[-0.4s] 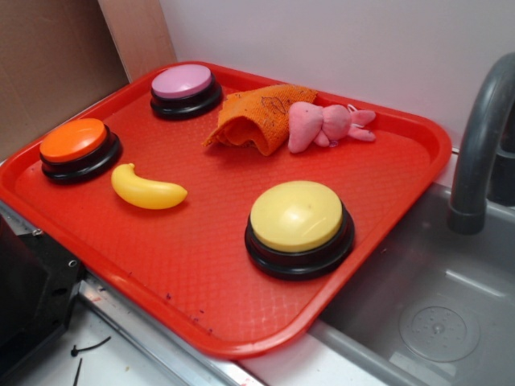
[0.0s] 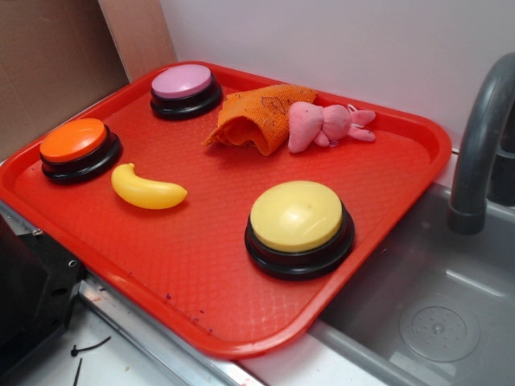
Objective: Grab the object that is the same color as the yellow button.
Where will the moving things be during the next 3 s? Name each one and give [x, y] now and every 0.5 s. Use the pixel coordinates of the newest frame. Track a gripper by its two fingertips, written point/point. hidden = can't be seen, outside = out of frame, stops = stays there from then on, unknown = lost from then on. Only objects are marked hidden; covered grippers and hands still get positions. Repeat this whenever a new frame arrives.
yellow toy banana: [146, 191] [146, 191] [146, 191] [146, 191] [146, 191] [143, 175] [139, 159]
robot's right gripper: outside outside/[40, 5] [6, 69]/[82, 49] [69, 139]/[131, 108] [100, 195]/[154, 162] [123, 211]/[160, 185] [119, 200]/[153, 180]

